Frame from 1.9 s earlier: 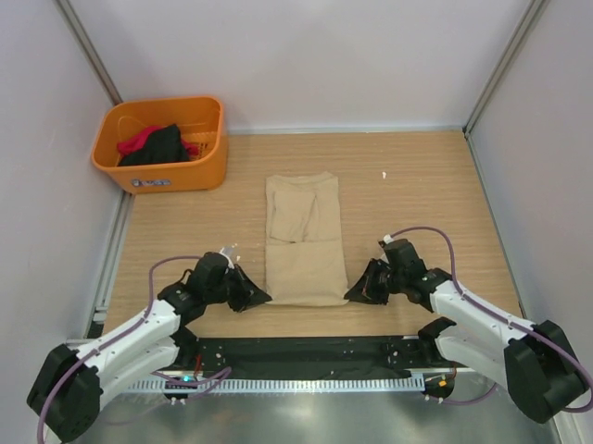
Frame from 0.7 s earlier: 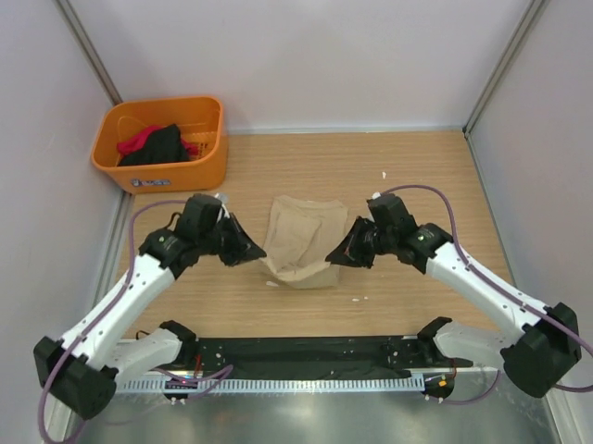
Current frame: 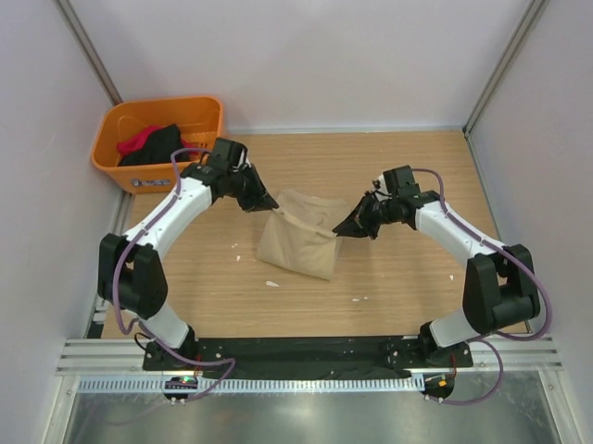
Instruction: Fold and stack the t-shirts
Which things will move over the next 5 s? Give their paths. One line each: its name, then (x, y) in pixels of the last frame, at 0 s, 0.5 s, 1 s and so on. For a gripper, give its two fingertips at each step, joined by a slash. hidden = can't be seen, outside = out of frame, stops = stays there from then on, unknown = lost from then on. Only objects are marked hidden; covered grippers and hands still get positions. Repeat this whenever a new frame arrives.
beige t-shirt: (302, 233) (307, 222) (309, 217) (312, 222) (307, 247) (300, 270) (302, 256) (305, 242) (308, 235) stops
robot's left gripper: (277, 206)/(277, 206) (285, 183)/(285, 183) (290, 176)/(290, 176) (271, 220)/(271, 220) (251, 270)/(251, 270) (241, 295)/(241, 295) (258, 242)/(258, 242) (292, 196)/(292, 196) (287, 186)/(293, 182) (258, 197)/(271, 193) (267, 231)/(276, 228)
robot's right gripper: (335, 232)/(335, 232) (336, 217)/(336, 217) (337, 215)/(337, 215) (330, 250)/(330, 250) (332, 297)/(332, 297) (328, 323)/(328, 324) (336, 276)/(336, 276) (351, 240)/(351, 240) (352, 216)/(361, 229) (366, 206)/(381, 222) (351, 223)/(367, 240)

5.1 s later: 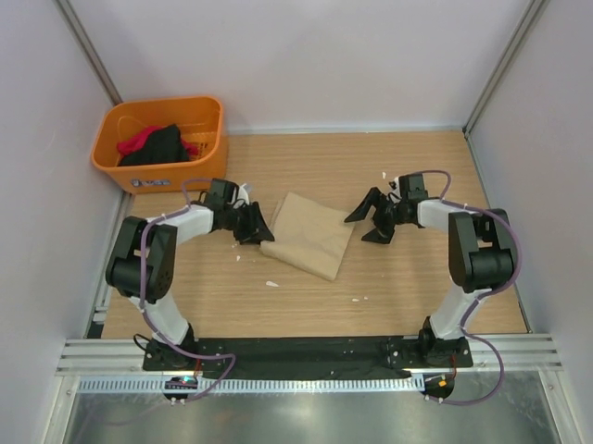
beige t-shirt: (309, 236) (309, 237) (306, 240) (304, 242) (304, 242) (303, 241) (300, 239) stops
robot's left gripper: (266, 241)/(274, 238) (268, 239)/(273, 237) (267, 255)/(267, 255) (260, 223)/(272, 220) (269, 202)/(282, 200) (281, 203)/(283, 203) (276, 197)/(276, 197) (262, 210)/(262, 210) (255, 216)/(264, 213) (252, 236)/(269, 230) (259, 250)/(274, 244)
robot's right gripper: (347, 221)/(363, 238) (346, 210)/(360, 220) (345, 217)/(349, 220) (338, 211)/(352, 219) (339, 216)/(352, 222) (340, 217)/(350, 222) (341, 216)/(341, 216) (334, 209)/(334, 209) (325, 208)/(330, 210) (331, 216)/(349, 223) (327, 244)/(346, 251)

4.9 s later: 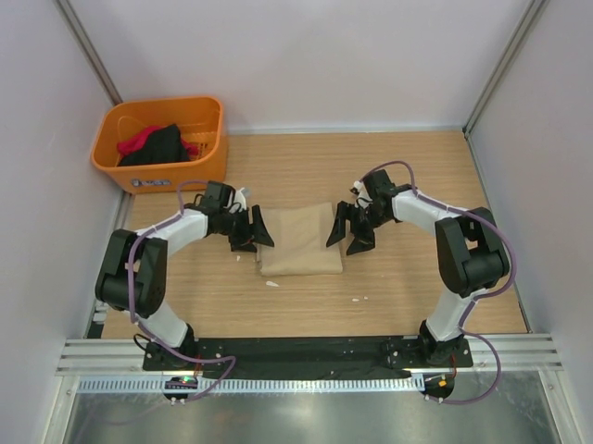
beige t-shirt: (297, 241) (297, 241) (297, 242) (296, 247) (294, 252) (291, 256) (291, 258) stops
robot's left gripper: (258, 250)/(273, 244) (259, 252)/(272, 247) (264, 254)/(267, 253) (268, 256)/(268, 256) (268, 268)/(268, 268) (267, 277)/(267, 277) (263, 290)/(269, 284) (263, 248)/(265, 247) (266, 261)/(266, 261) (257, 246)/(262, 243) (258, 258)/(263, 255)
robot's right gripper: (328, 245)/(346, 253) (326, 242)/(344, 250) (323, 242)/(341, 250) (305, 246)/(325, 250) (277, 281)/(277, 281) (268, 289)/(268, 289) (270, 296)/(271, 296) (272, 273)/(272, 273) (282, 303)/(282, 303) (297, 268)/(301, 270) (319, 281)/(323, 285)

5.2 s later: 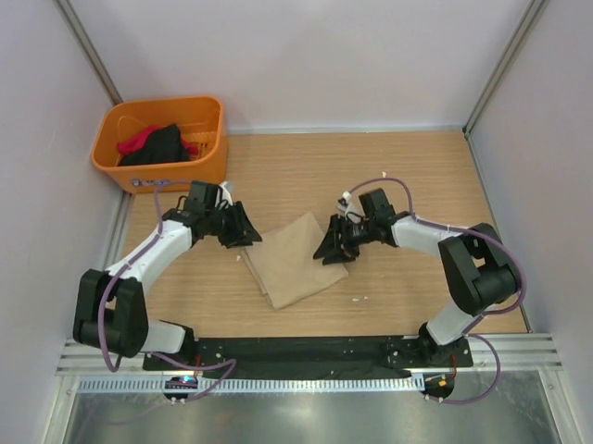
beige t-shirt: (294, 260) (294, 262) (294, 261) (295, 260) (294, 261) (297, 261) (340, 232) (387, 195) (413, 171) (427, 159) (433, 155)
robot's left gripper: (253, 243)/(261, 239) (260, 237)/(261, 236) (247, 241)/(254, 237) (235, 264)/(247, 256) (234, 265)/(246, 257) (233, 261)/(246, 253) (238, 255)/(250, 246) (240, 257)/(252, 248) (245, 243)/(256, 235) (254, 242)/(264, 234) (260, 245)/(269, 238)
robot's right gripper: (314, 257)/(323, 262) (297, 222)/(298, 222) (304, 212)/(310, 218) (316, 213)/(333, 217) (312, 232)/(323, 235) (312, 245)/(312, 245) (361, 217)/(362, 216) (419, 168)/(420, 168) (442, 152)/(442, 152) (453, 149)/(453, 149) (454, 143)/(465, 144)

